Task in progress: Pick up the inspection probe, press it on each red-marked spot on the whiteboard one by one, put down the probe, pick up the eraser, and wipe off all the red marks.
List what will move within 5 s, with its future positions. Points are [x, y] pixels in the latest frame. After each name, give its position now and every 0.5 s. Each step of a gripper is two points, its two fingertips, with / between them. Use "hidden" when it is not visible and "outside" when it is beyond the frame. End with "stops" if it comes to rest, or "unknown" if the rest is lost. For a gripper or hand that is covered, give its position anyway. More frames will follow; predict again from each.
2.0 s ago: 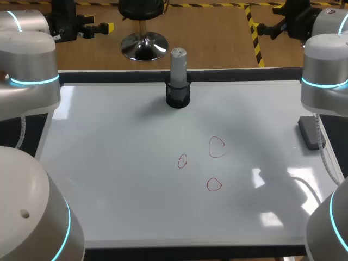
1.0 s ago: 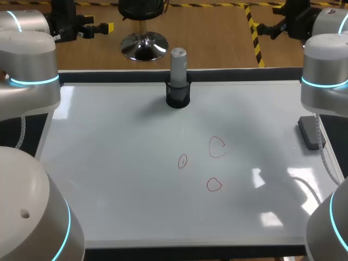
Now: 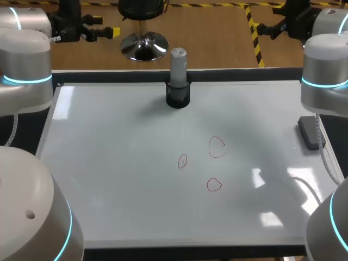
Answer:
robot's left gripper: [103, 20]/[118, 30] [111, 23]/[122, 34] [124, 29]/[133, 43] [136, 36]/[140, 52] [145, 41]/[144, 57] [152, 46]/[148, 62] [161, 50]/[155, 66] [167, 54]/[160, 69] [174, 56]/[166, 71] [180, 60]/[170, 75] [183, 65]/[173, 79]

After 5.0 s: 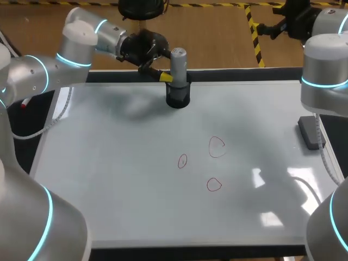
white inspection probe: [178, 74] [178, 74] [178, 74] [179, 71] [180, 66] [182, 57] [183, 50] [184, 44] [183, 42] stops
robot's left gripper: [183, 65]/[173, 79] [187, 67]/[177, 81] [187, 70]/[180, 79] [188, 68]/[181, 76] [188, 61]/[180, 69] [191, 52]/[183, 61] [192, 46]/[184, 56] [193, 39]/[185, 49] stops

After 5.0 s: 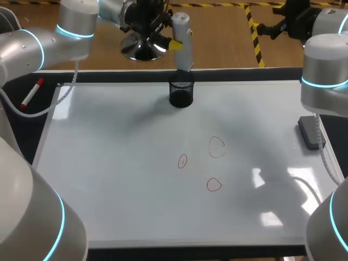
white inspection probe: [183, 41] [176, 51] [170, 60] [169, 75] [170, 91] [172, 106] [173, 117] [178, 125] [183, 130] [183, 133] [182, 137]
robot's left gripper: [192, 37]/[184, 48] [186, 47]/[178, 58] [179, 55]/[170, 66] [179, 69]/[170, 80] [180, 85]/[173, 98] [181, 99]/[176, 112] [181, 108]/[179, 122] [186, 117]/[184, 131] [192, 122]/[190, 135] [190, 125]/[187, 139] [187, 130]/[185, 143]

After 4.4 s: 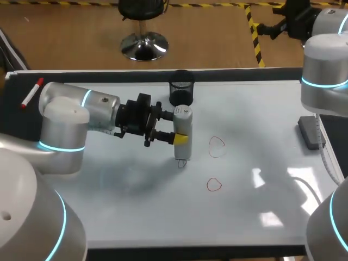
white inspection probe: [183, 133] [182, 136] [181, 139] stops
robot's left gripper: [191, 125]/[188, 138] [188, 129]/[185, 142] [188, 133]/[186, 146] stops
robot's right gripper: [252, 24]/[270, 10] [252, 24]/[270, 10] [252, 24]/[270, 10] [252, 24]/[270, 10] [252, 24]/[270, 10] [252, 24]/[270, 10] [246, 21]/[261, 5] [260, 14]/outside [264, 13]/[280, 0] stops

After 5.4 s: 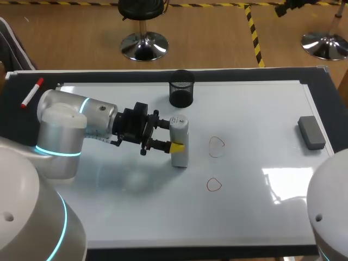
robot's right gripper: [273, 16]/[294, 7] [281, 28]/[306, 19] [292, 39]/[319, 33] [299, 52]/[328, 47] [303, 66]/[332, 63] [306, 79]/[335, 77] [307, 94]/[337, 93] [306, 109]/[334, 109] [303, 117]/[330, 117] [301, 124]/[327, 123] [298, 128]/[323, 126]

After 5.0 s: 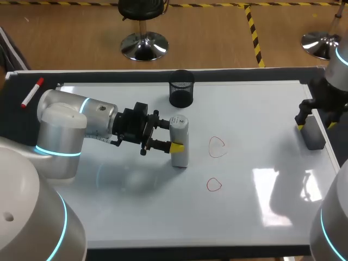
white inspection probe: [179, 141] [179, 141] [179, 141] [179, 141] [179, 141] [179, 141] [179, 141] [180, 141] [180, 136] [171, 130] [160, 126]
dark grey whiteboard eraser: [312, 133] [312, 133] [312, 133] [312, 133] [313, 130] [315, 124] stops
robot's left gripper: [187, 134]/[184, 148] [187, 134]/[184, 148] [187, 134]/[184, 148] [187, 134]/[184, 148] [187, 134]/[184, 148] [187, 134]/[184, 148] [187, 134]/[184, 148] [188, 134]/[185, 148] [190, 129]/[186, 143] [184, 124]/[181, 138] [171, 118]/[167, 132]
robot's right gripper: [298, 128]/[323, 126] [298, 133]/[322, 131] [299, 135]/[323, 133] [302, 136]/[316, 134] [303, 133]/[316, 132] [305, 126]/[319, 125] stops

